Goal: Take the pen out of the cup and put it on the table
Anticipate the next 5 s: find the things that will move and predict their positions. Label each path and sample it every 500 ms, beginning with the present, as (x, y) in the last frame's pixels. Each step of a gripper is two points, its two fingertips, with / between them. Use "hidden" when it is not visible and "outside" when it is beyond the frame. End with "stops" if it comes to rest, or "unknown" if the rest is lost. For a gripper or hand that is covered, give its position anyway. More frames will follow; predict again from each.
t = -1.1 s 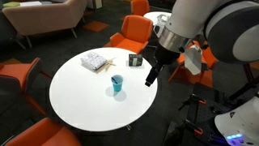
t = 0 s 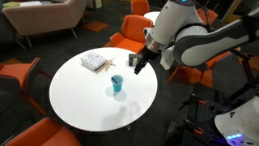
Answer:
dark blue pen: (116, 82) (116, 82) (116, 82) (116, 82) (116, 82) (116, 83) (115, 79) (111, 75) (110, 94) (114, 103) (105, 109)
gripper: (143, 63)/(136, 73) (132, 68)/(127, 73) (121, 75)/(119, 77) (117, 77)/(115, 79) (116, 78)/(114, 80) (115, 80)/(115, 80) (114, 75)/(114, 75) (109, 68)/(109, 69) (107, 89)/(107, 89) (111, 99)/(111, 99) (102, 94)/(99, 99)

